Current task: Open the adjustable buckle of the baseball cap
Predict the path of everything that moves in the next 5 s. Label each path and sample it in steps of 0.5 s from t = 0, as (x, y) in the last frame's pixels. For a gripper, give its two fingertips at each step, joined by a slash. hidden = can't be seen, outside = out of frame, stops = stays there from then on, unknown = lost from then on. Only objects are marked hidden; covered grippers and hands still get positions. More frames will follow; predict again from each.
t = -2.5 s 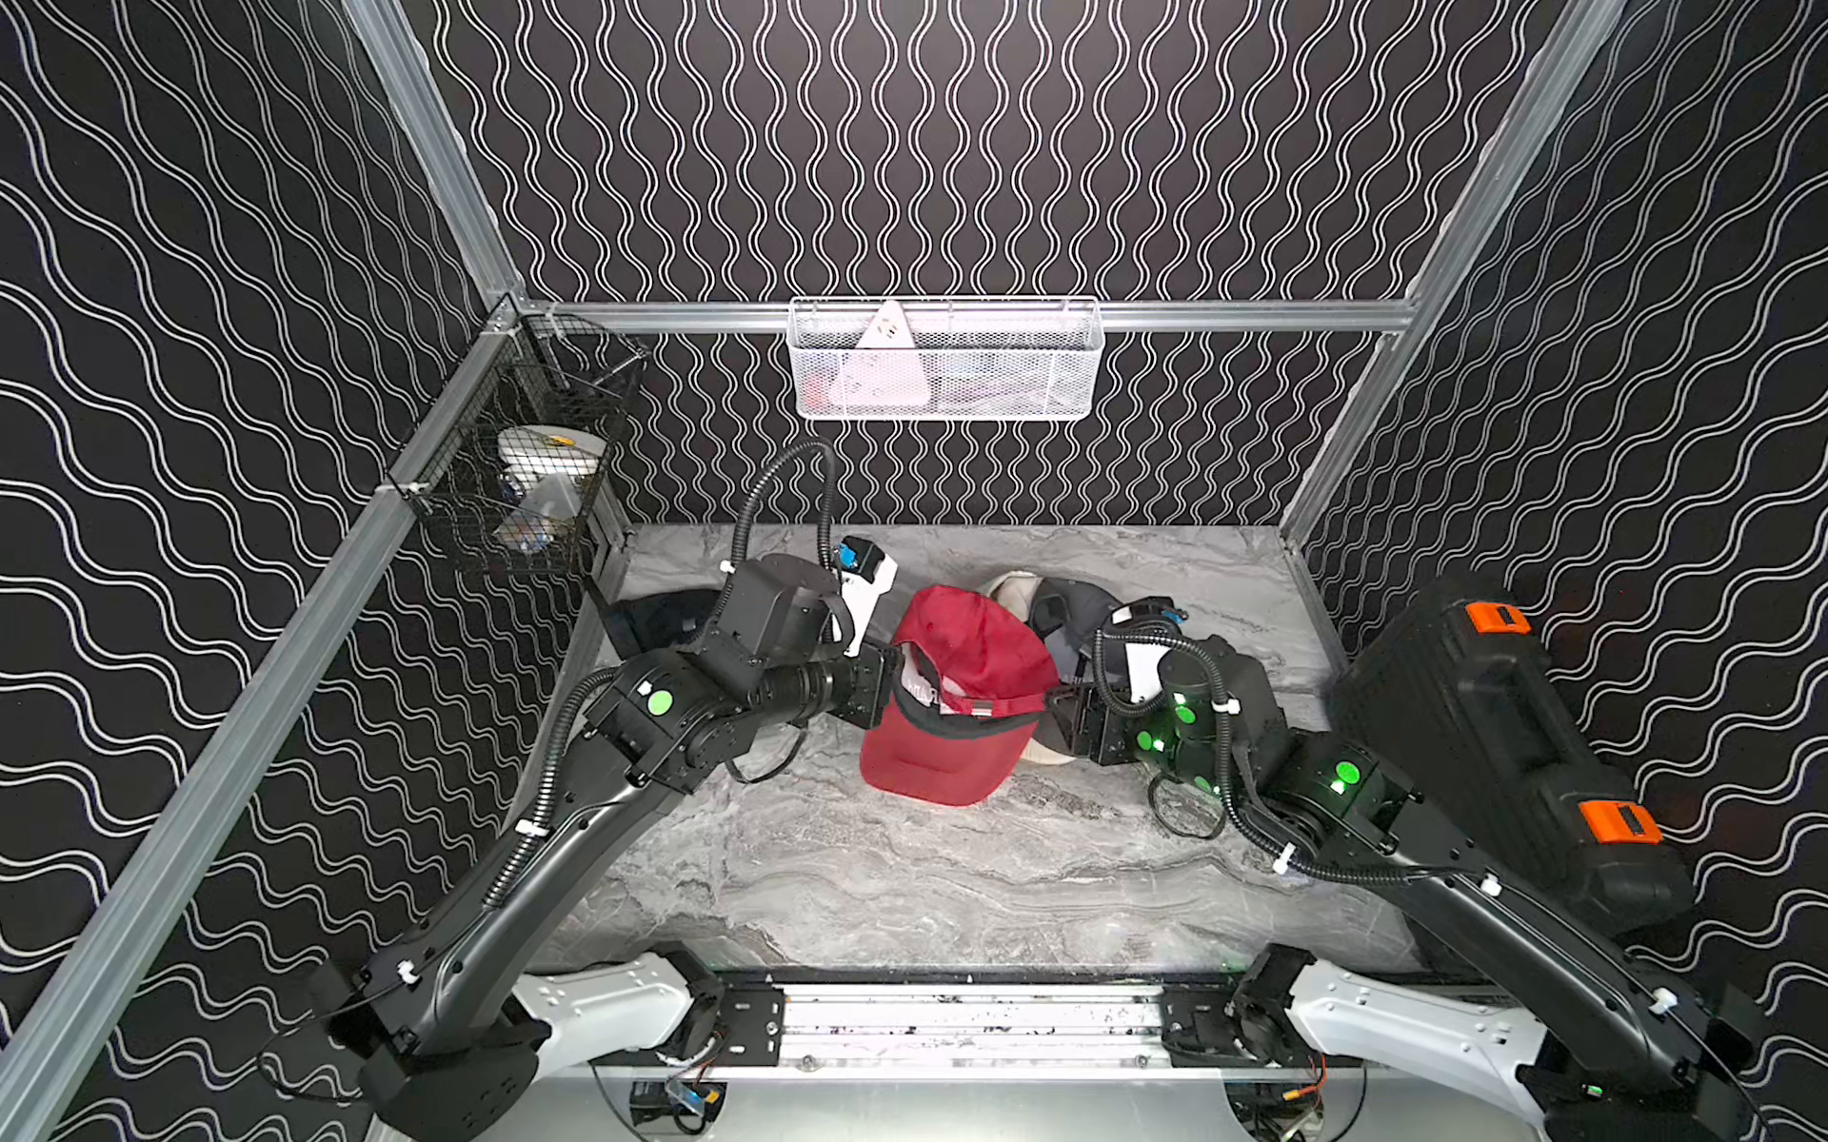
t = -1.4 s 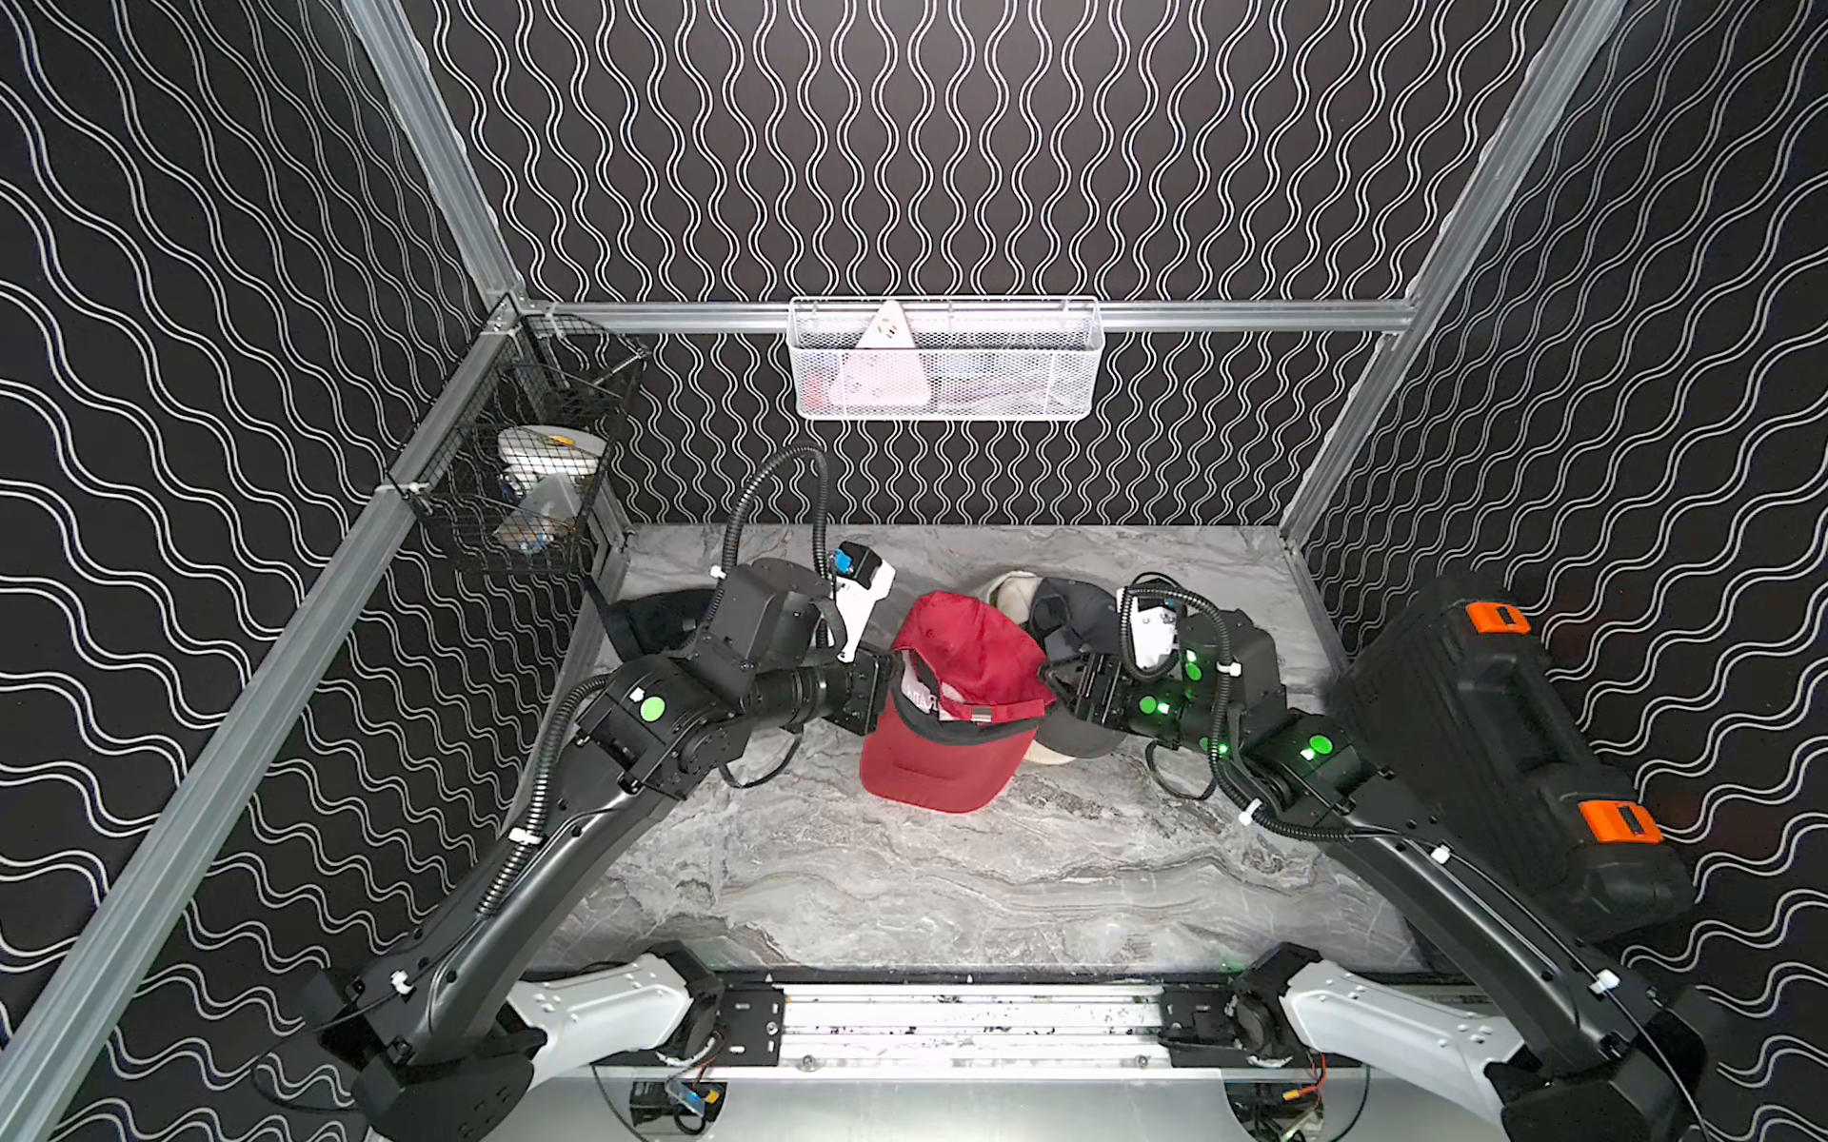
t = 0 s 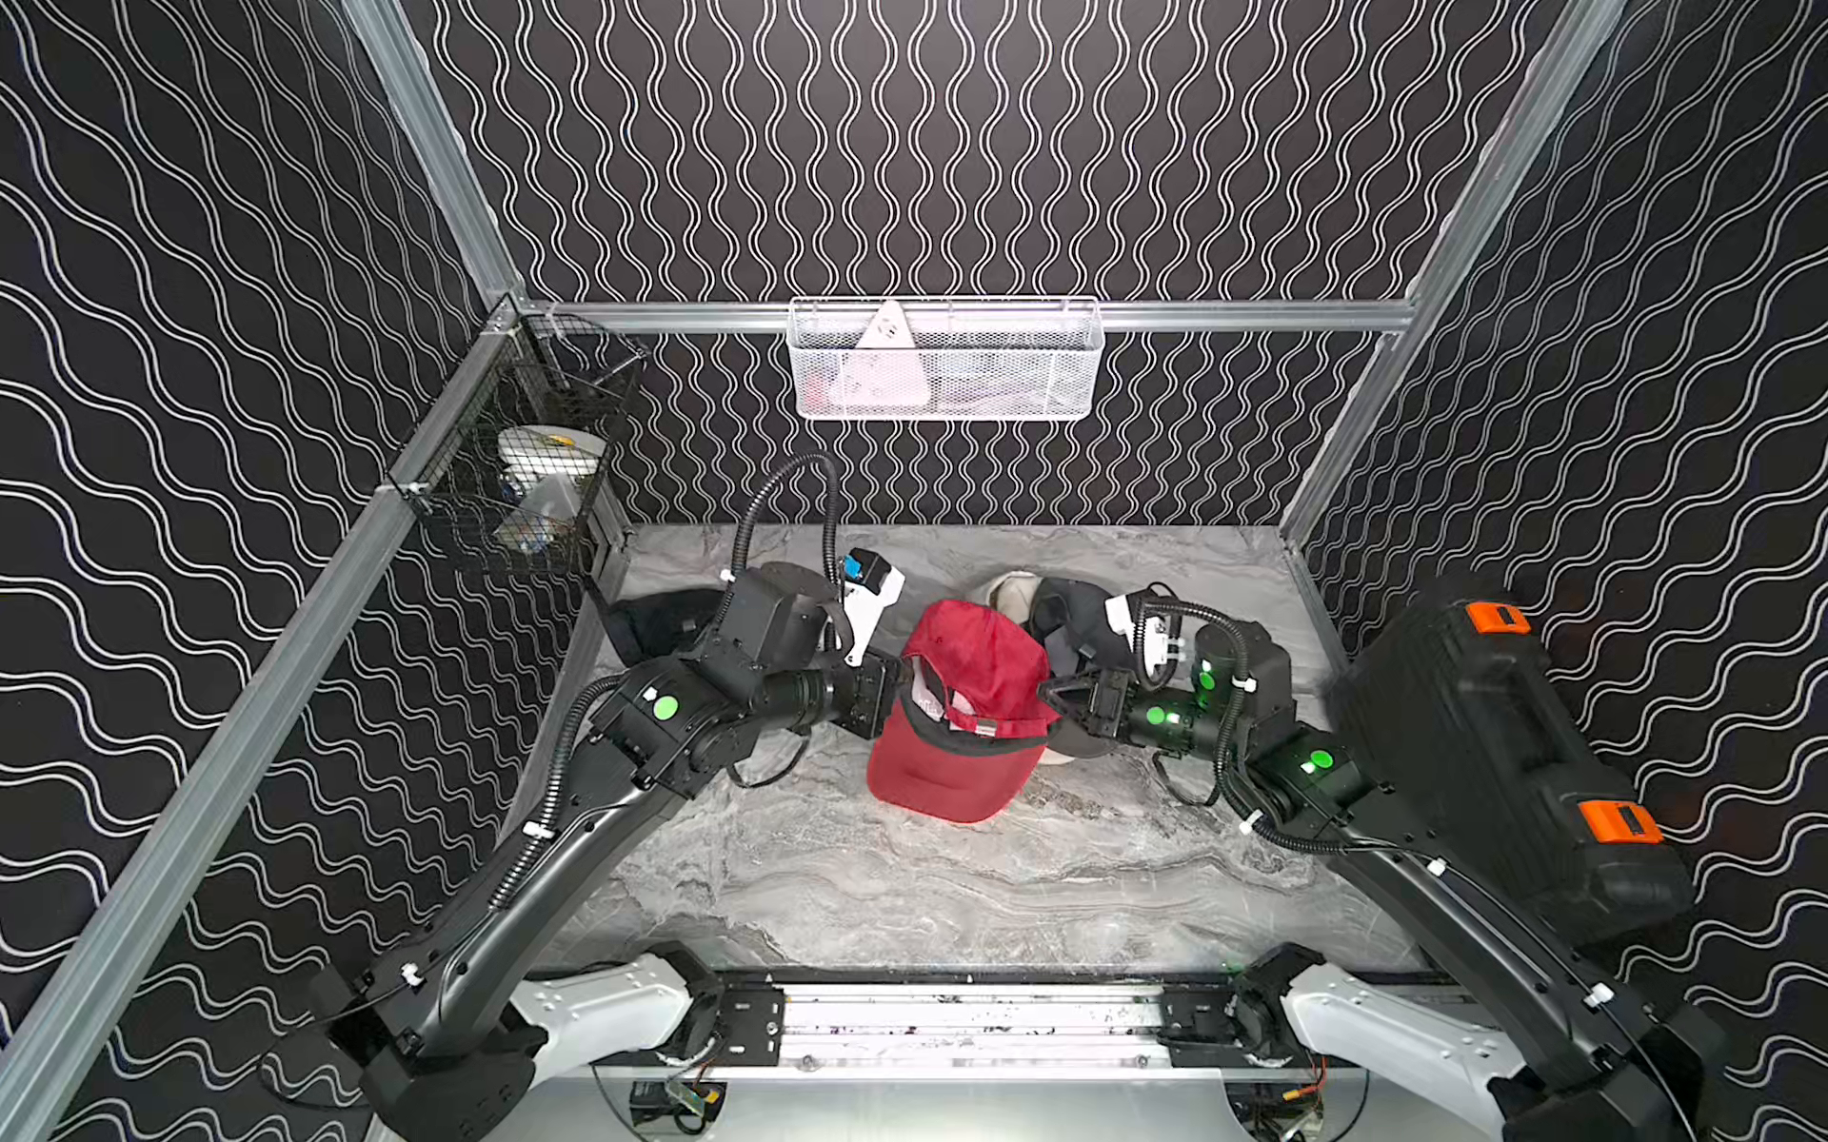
robot's right gripper: (1038, 689)/(1043, 691) (1044, 698)/(1047, 698) (1049, 700)/(1050, 700) (1039, 702)/(1040, 702) (1046, 694)/(1046, 695) (1052, 688)/(1051, 688) (1060, 676)/(1060, 677) (1069, 693)/(1079, 701) (1070, 702)/(1085, 711) (1068, 708)/(1077, 714) (1062, 709)/(1063, 710)

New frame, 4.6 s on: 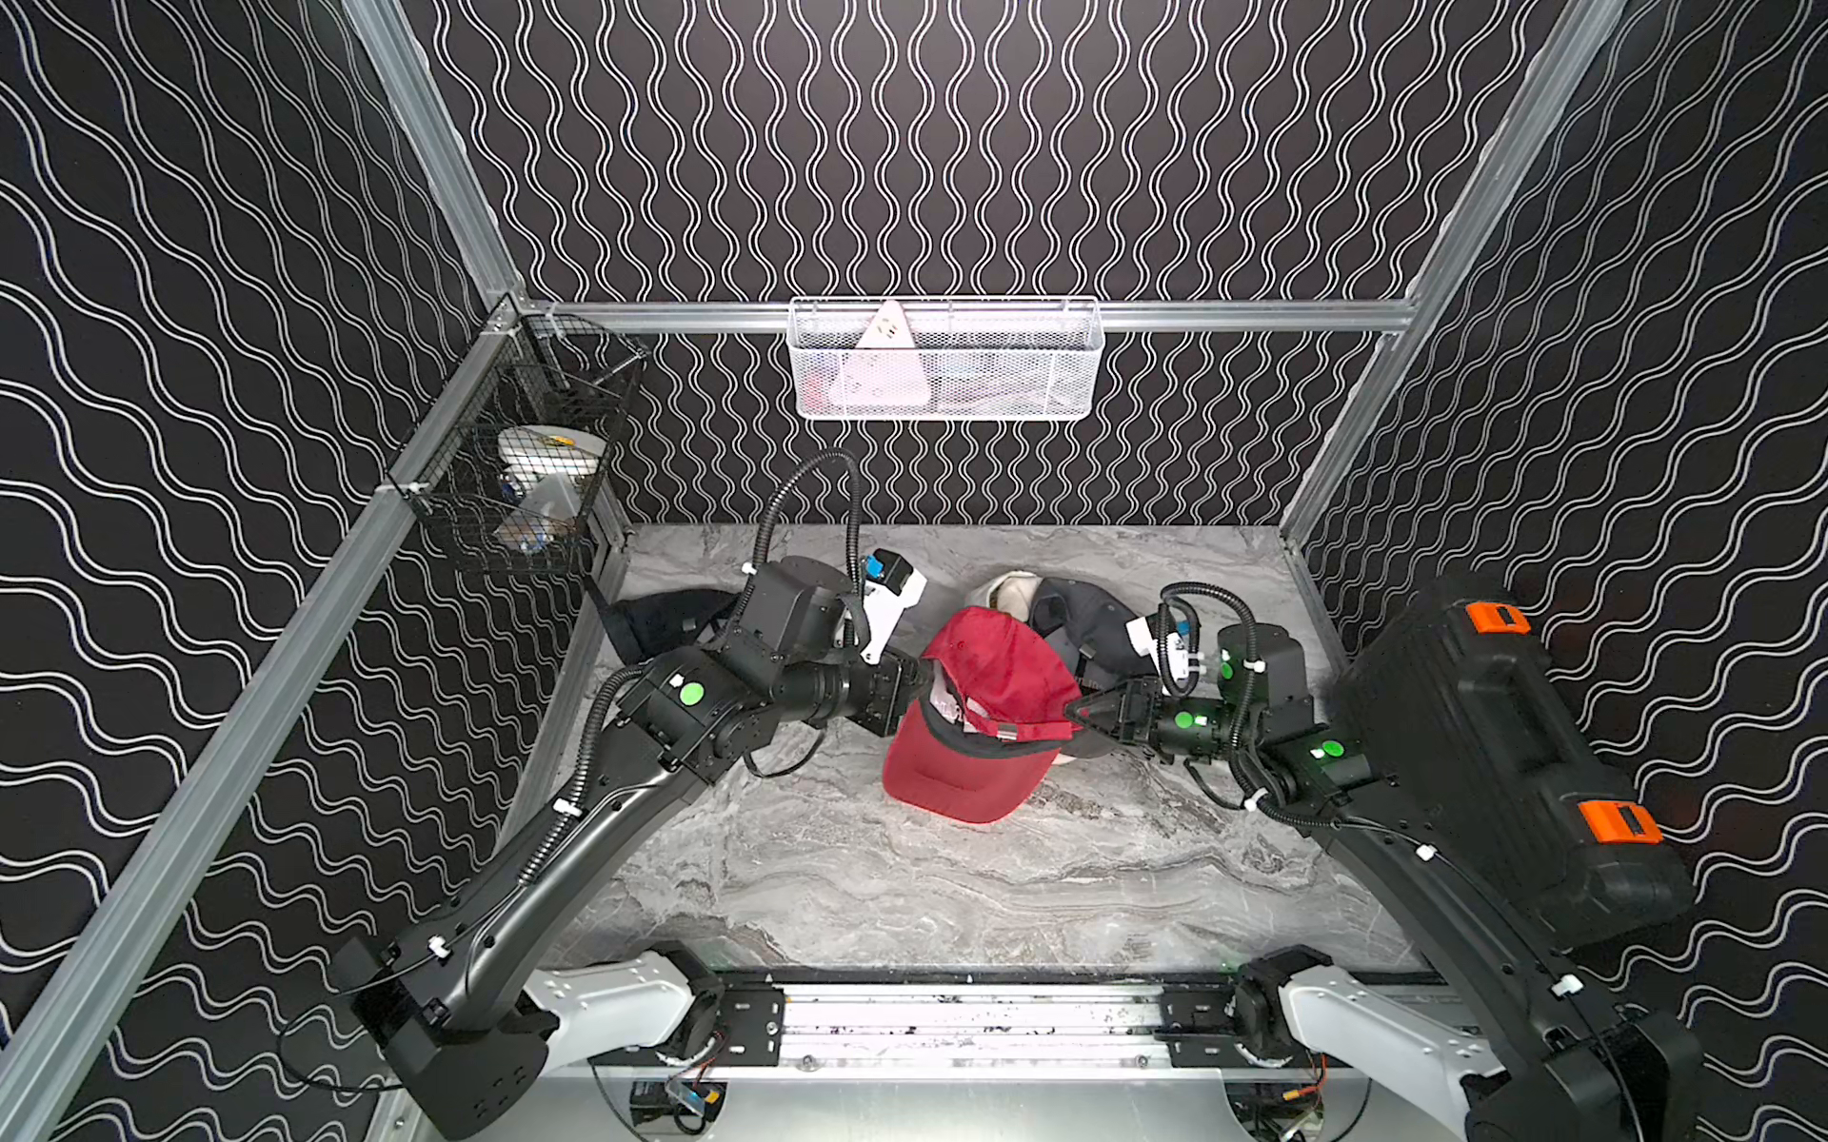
red baseball cap: (983, 714) (983, 711) (1083, 705) (1031, 705) (1028, 713) (1051, 714) (1044, 712) (1044, 709) (1050, 694) (1046, 665) (1056, 649)
robot's left gripper: (928, 676)/(932, 678) (929, 675)/(935, 678) (880, 658)/(934, 681) (957, 664)/(1006, 689) (1021, 675)/(1069, 702) (1044, 678)/(1064, 687) (1044, 676)/(1047, 678) (1001, 669)/(1004, 670) (981, 665)/(1015, 679) (934, 668)/(977, 698) (1008, 676)/(1047, 715)
robot's right gripper: (1065, 709)/(1072, 714) (1060, 708)/(1061, 709) (1082, 670)/(1082, 671) (1085, 667)/(1084, 668) (1082, 673)/(1082, 674) (1082, 676)/(1082, 677) (1084, 676)/(1084, 676) (1091, 672)/(1090, 673) (1092, 661)/(1092, 662) (1101, 618)/(1101, 619) (1105, 600)/(1104, 602)

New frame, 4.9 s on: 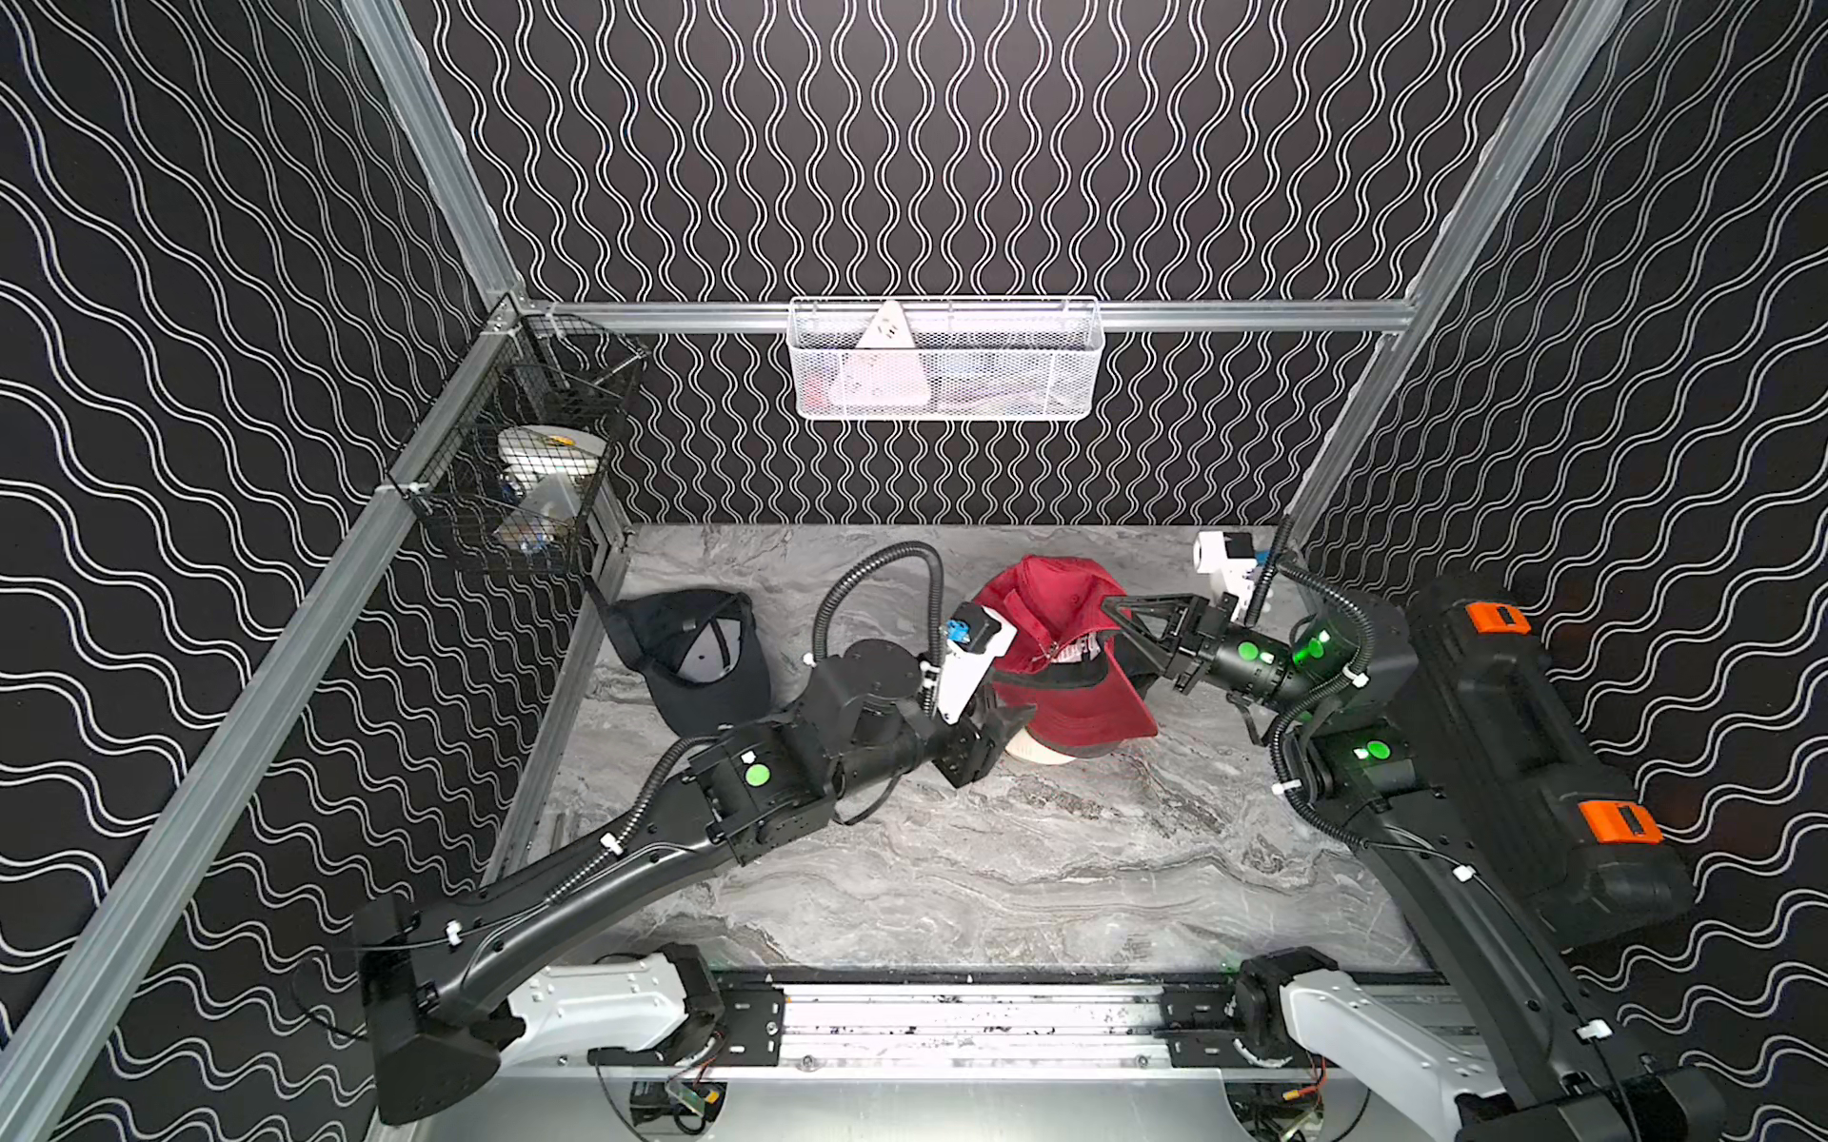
red baseball cap: (1057, 651) (1054, 642) (1058, 644) (1063, 645) (1065, 645) (1065, 659) (1052, 708) (1020, 771) (1020, 775) (1023, 783) (1028, 797)
robot's left gripper: (994, 673)/(1033, 711) (1036, 664)/(1072, 699) (1058, 661)/(1064, 666) (1043, 644)/(1078, 675) (1055, 641)/(1067, 651) (1050, 648)/(1052, 650) (1060, 648)/(1063, 650) (1045, 670)/(1048, 673) (1046, 681)/(1048, 683) (1018, 711)/(1020, 713) (1037, 720)/(1039, 723)
robot's right gripper: (1104, 603)/(1104, 604) (1108, 593)/(1107, 594) (1114, 597)/(1114, 599) (1116, 597)/(1115, 598) (1118, 598)/(1117, 599) (1116, 612)/(1115, 614) (1126, 646)/(1129, 649) (1140, 664)/(1154, 666) (1105, 696)/(1126, 685) (1060, 707)/(1098, 688) (1074, 738)/(1107, 713)

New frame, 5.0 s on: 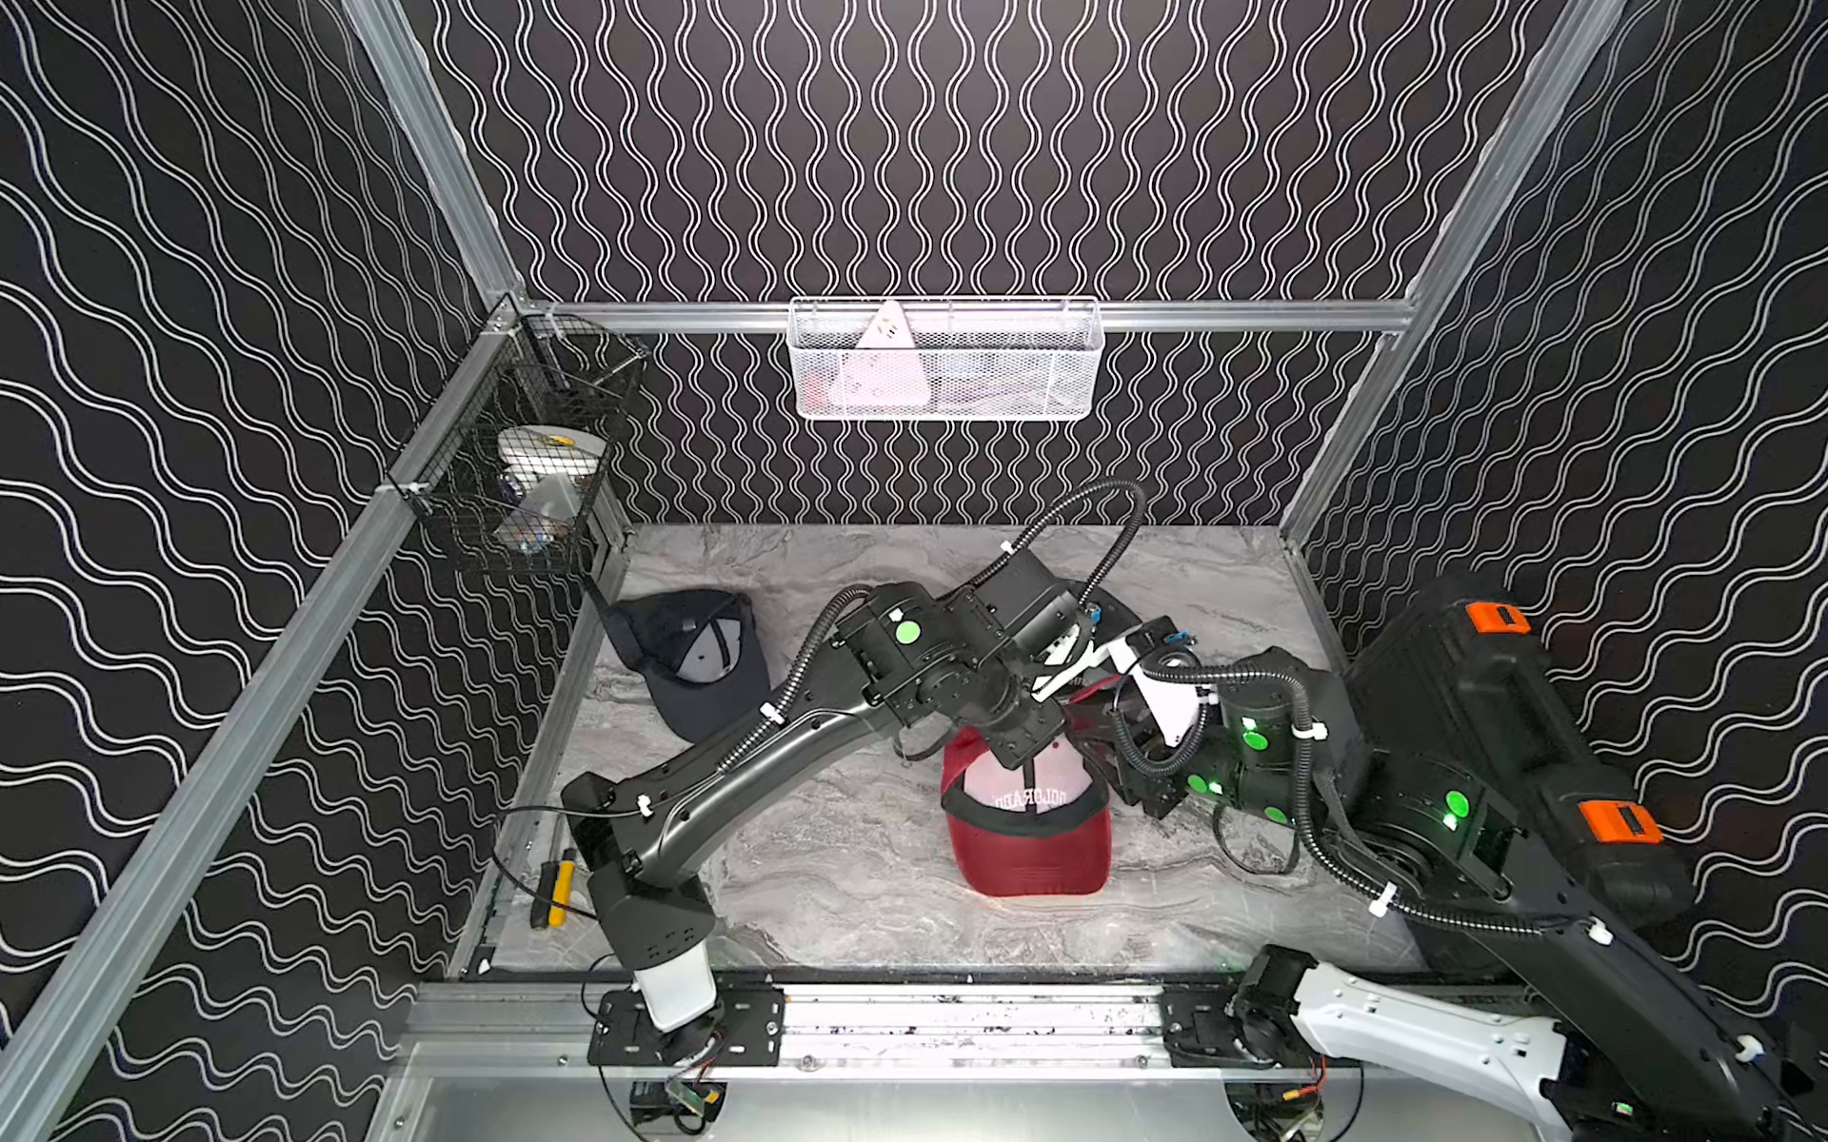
red baseball cap: (1028, 797) (1028, 799) (1028, 801) (1047, 808) (1062, 802) (1084, 781) (1020, 769) (932, 731) (871, 668) (760, 661) (764, 668)
robot's left gripper: (1037, 720)/(1039, 723) (1048, 724)/(1050, 727) (1057, 732)/(1059, 734) (1056, 741)/(1058, 744) (1063, 762)/(1065, 764) (1055, 773)/(1057, 775) (1010, 695)/(1012, 697) (917, 599)/(919, 600) (817, 569)/(819, 569) (710, 533)/(712, 532) (629, 557)/(676, 536)
robot's right gripper: (1074, 738)/(1107, 713) (1065, 750)/(1089, 726) (1063, 734)/(1083, 714) (1075, 724)/(1080, 720) (1090, 707)/(1093, 705) (1129, 681)/(1131, 680) (1111, 690)/(1119, 687) (1050, 723)/(1078, 711) (1082, 736)/(1118, 722) stops

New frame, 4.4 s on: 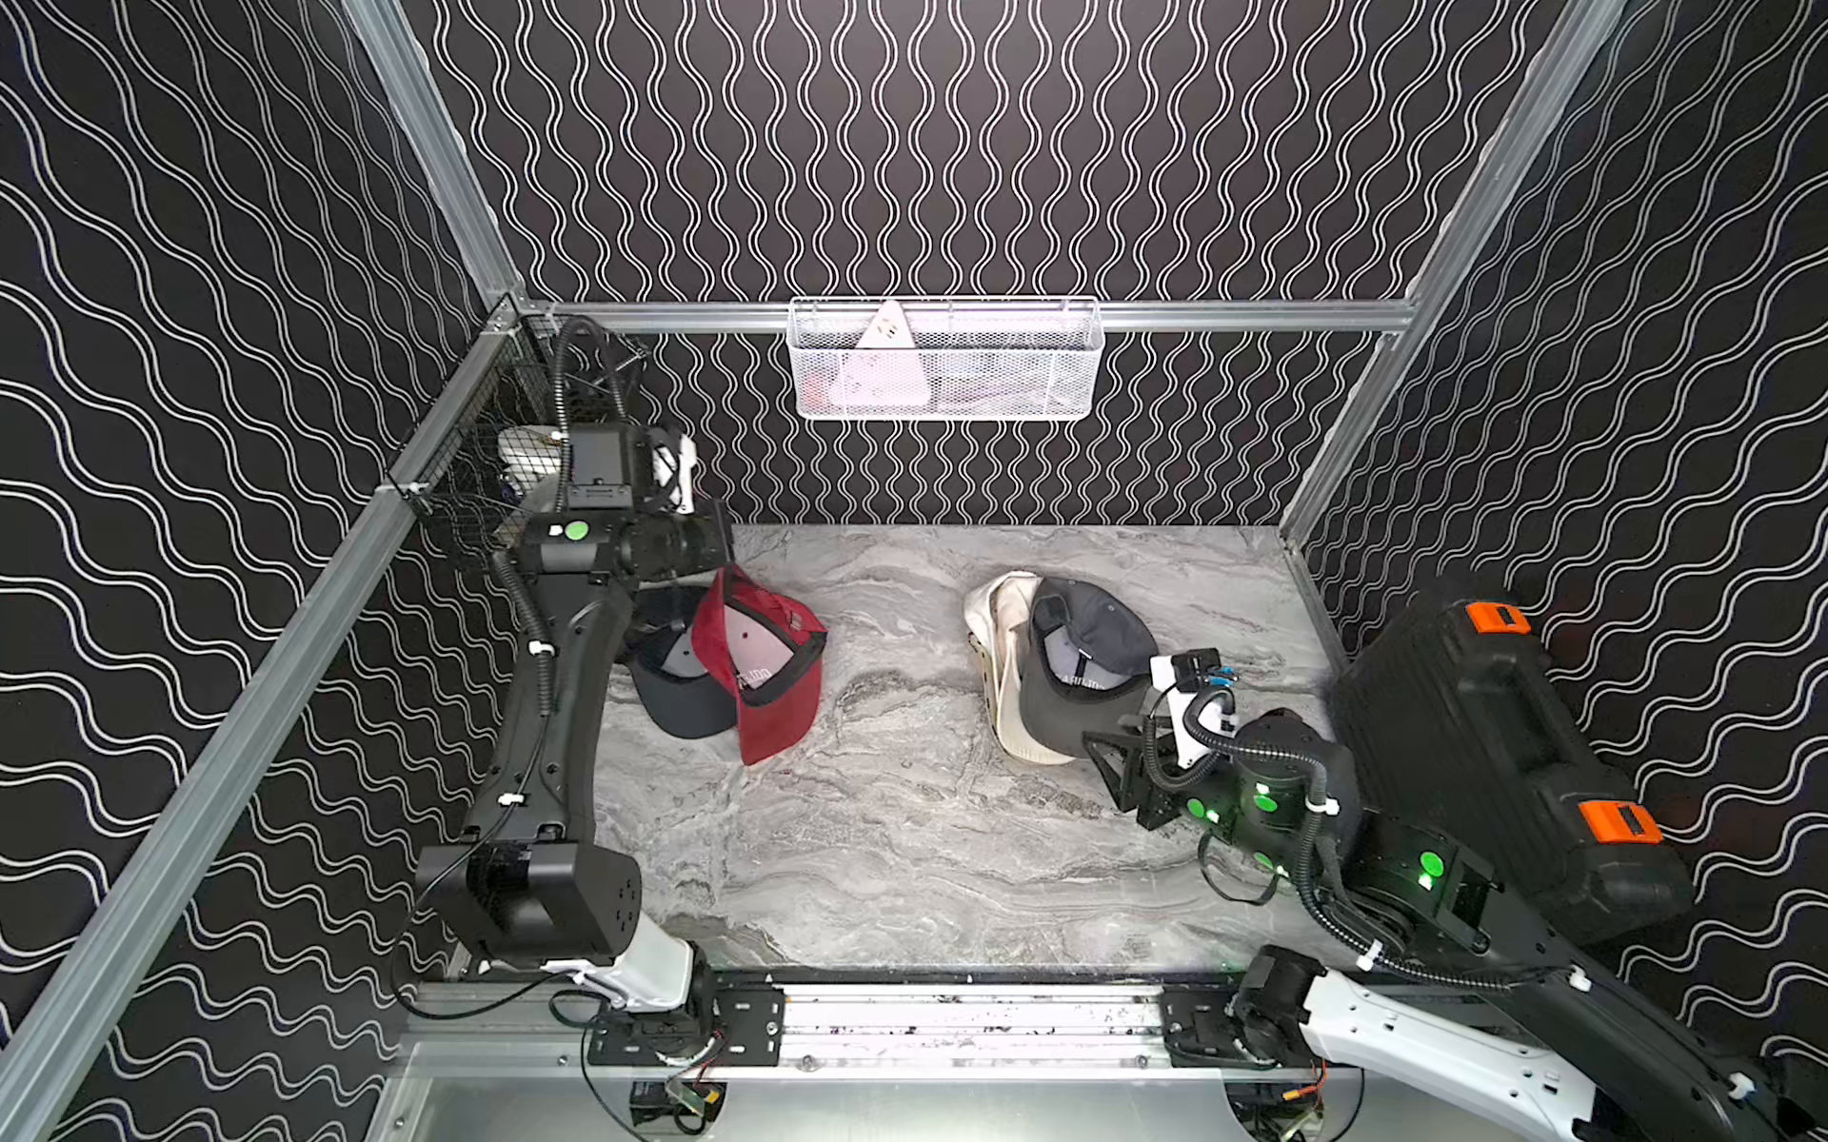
navy baseball cap: (683, 657) (698, 642) (713, 626) stops
robot's left gripper: (726, 537)/(728, 537) (637, 552)/(679, 534) (795, 527)/(851, 530) (933, 592)/(982, 609) (990, 622)/(1036, 644) (1007, 634)/(1052, 653) (1023, 630)/(1066, 647) (1012, 634)/(1054, 648) (1027, 654)/(1038, 657) (1040, 639)/(1045, 641) (1034, 633)/(1038, 635)
robot's right gripper: (1084, 737)/(1122, 722) (1084, 744)/(1122, 730) (1098, 741)/(1140, 726) (1119, 739)/(1165, 727) (1139, 741)/(1187, 732) (1155, 748)/(1204, 740) (1154, 749)/(1205, 741) (1153, 746)/(1205, 738) (1153, 745)/(1205, 737) (1161, 738)/(1212, 731) (1175, 731)/(1230, 726)

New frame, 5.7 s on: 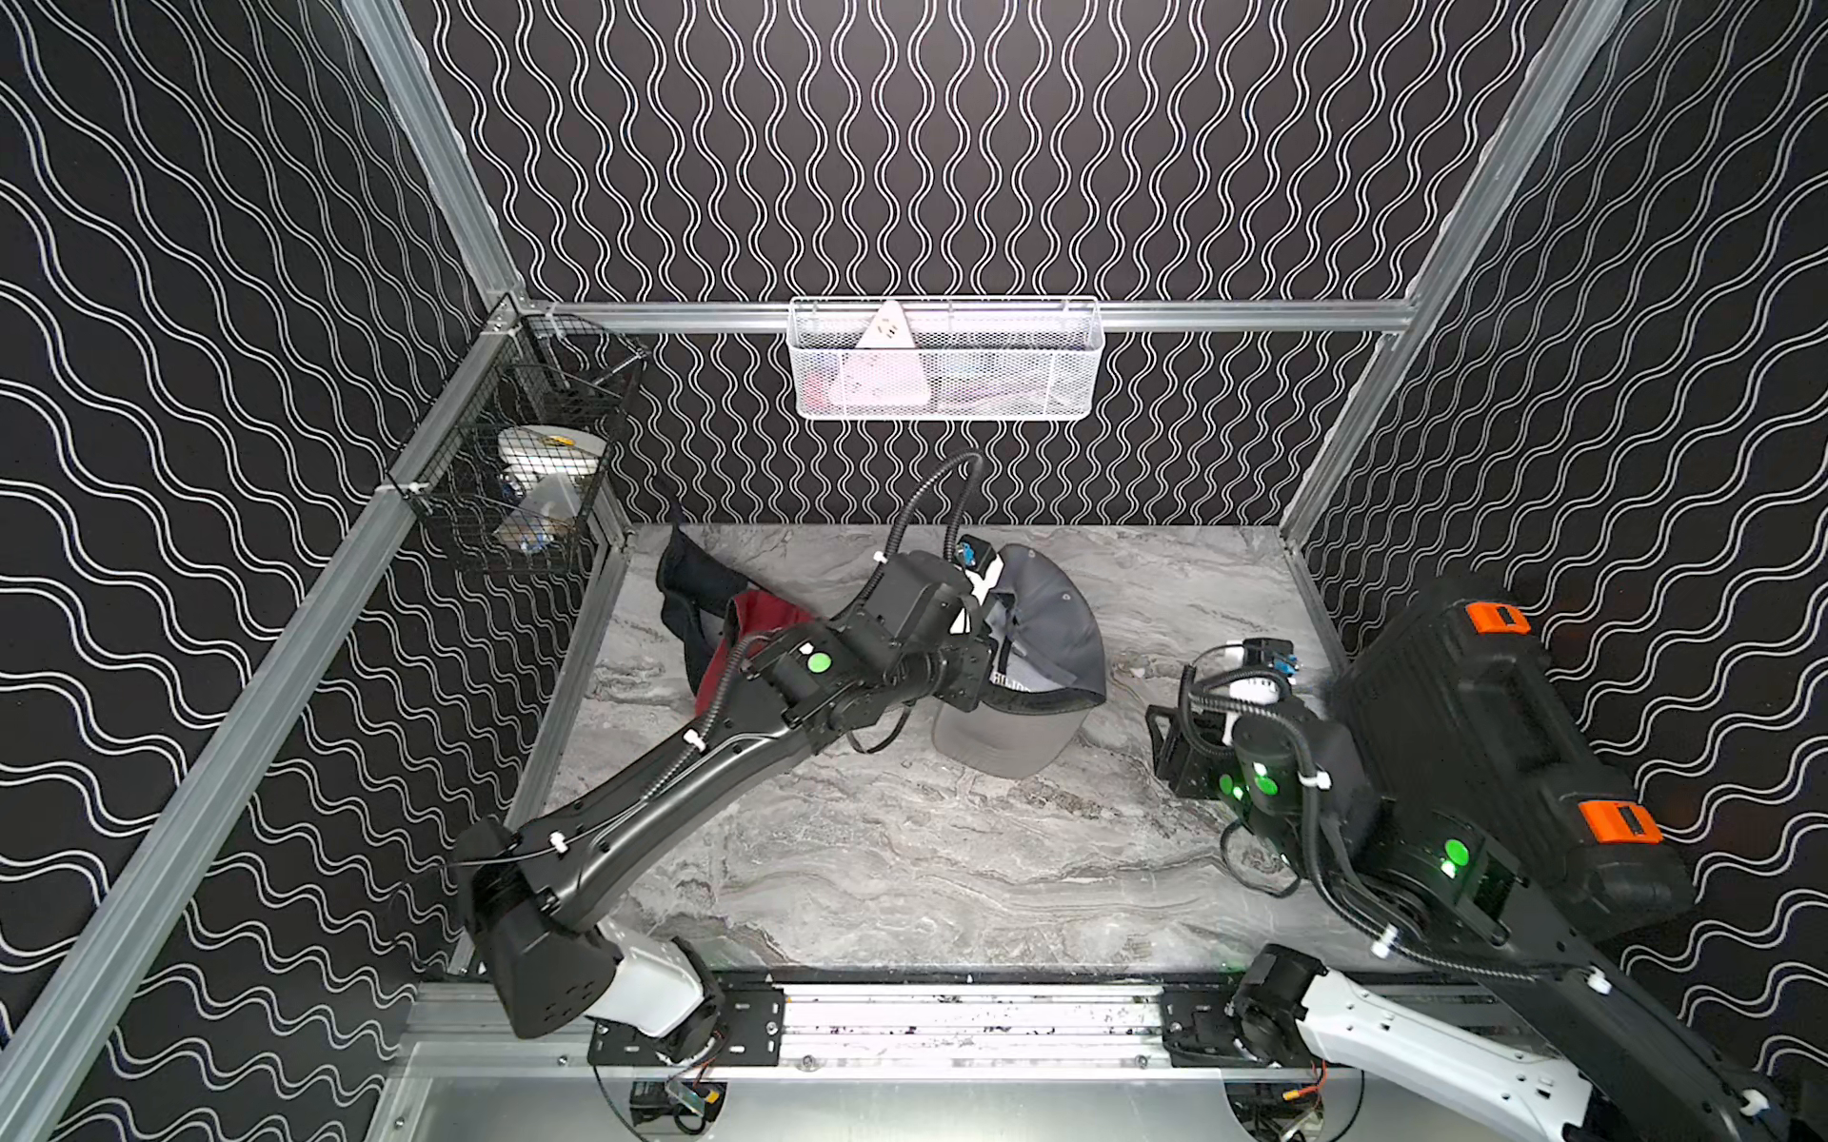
gray baseball cap: (1023, 660) (1006, 664) (1003, 664) (1008, 662) (1014, 665) (1028, 668) (1040, 674) (1051, 679) stops
robot's left gripper: (980, 646)/(985, 649) (956, 651)/(961, 654) (956, 652)/(961, 655) (966, 652)/(971, 655) (973, 655)/(978, 657) (929, 656)/(976, 681) (938, 653)/(986, 681) (1020, 661)/(1068, 692) (1049, 650)/(1098, 679) (1067, 655)/(1083, 663) (1059, 646)/(1062, 647)
robot's right gripper: (1151, 711)/(1202, 716) (1135, 665)/(1160, 689) (1095, 657)/(1106, 681) (1078, 665)/(1087, 686) (1077, 682)/(1077, 683) (1093, 663)/(1093, 664) (1104, 651)/(1104, 652) (1104, 657)/(1104, 658) stops

